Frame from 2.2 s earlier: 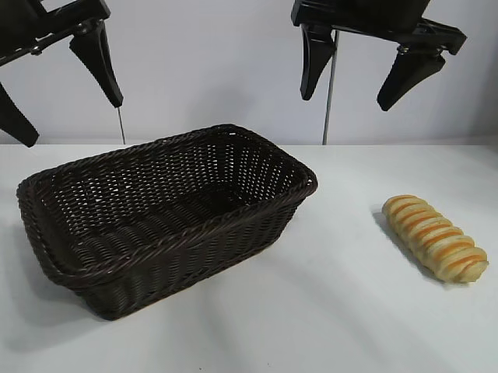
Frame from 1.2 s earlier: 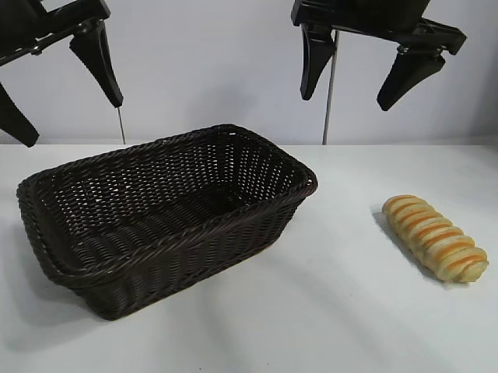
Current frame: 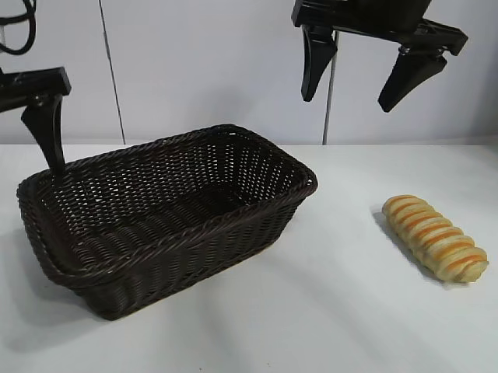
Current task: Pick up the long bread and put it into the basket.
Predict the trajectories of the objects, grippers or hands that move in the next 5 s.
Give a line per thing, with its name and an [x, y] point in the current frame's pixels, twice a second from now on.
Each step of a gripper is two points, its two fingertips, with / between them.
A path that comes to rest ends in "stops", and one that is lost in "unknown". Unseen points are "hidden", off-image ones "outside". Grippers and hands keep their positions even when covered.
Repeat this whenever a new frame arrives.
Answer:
dark wicker basket: [166, 219] [166, 219] [169, 220] [173, 229] [182, 202] [200, 199] [215, 220] [219, 225] stops
left gripper: [0, 190]/[60, 176] [9, 234]/[79, 223] [38, 249]/[68, 242] [54, 248]/[67, 243] [64, 213]/[76, 207] [85, 203]/[97, 198] [103, 221]/[115, 216] [85, 218]/[123, 209] [56, 198]/[124, 181] [27, 138]/[104, 116] [22, 137]/[102, 111]

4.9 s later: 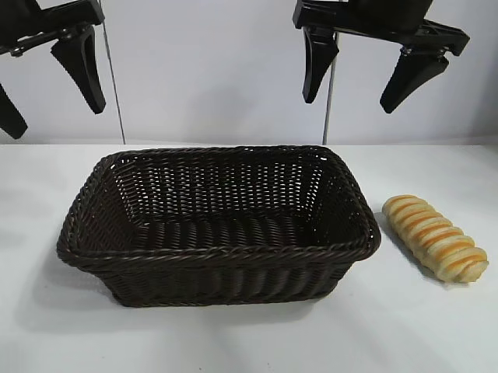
long striped bread: [435, 239] [435, 239] [435, 239] [435, 239] [435, 239] [437, 239] [395, 200] [342, 151] [289, 103] [266, 107] [250, 133]
left gripper: [19, 138]/[100, 112] [29, 135]/[108, 107] [34, 133]/[112, 103] [36, 132]/[114, 101] [39, 130]/[116, 98] [40, 129]/[117, 97] [40, 128]/[117, 96] [40, 128]/[117, 96] [40, 128]/[117, 96] [39, 130]/[116, 98] [37, 132]/[115, 100]
right gripper: [307, 102]/[386, 112] [307, 102]/[386, 112] [330, 132]/[409, 136] [369, 187]/[451, 179] [411, 202]/[489, 198] [417, 230]/[472, 227] [378, 200]/[418, 195] [331, 152]/[359, 147] [283, 105]/[300, 99] [264, 111]/[277, 105] [252, 139]/[265, 131]

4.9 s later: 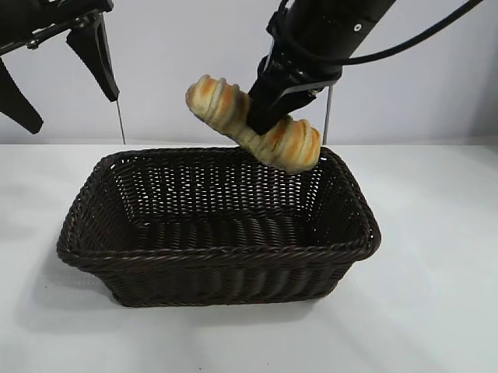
long striped bread: [254, 125] [237, 171] [238, 203] [240, 210] [242, 214] [244, 220] stops
right gripper: [255, 131]/[268, 124] [240, 177]/[252, 168] [240, 208]/[251, 199] [241, 216]/[252, 207] [237, 216]/[256, 203] [228, 216]/[262, 195] [223, 190]/[269, 165] [233, 161]/[292, 142] [254, 135]/[325, 128] [274, 109]/[358, 113] [279, 104]/[365, 113]

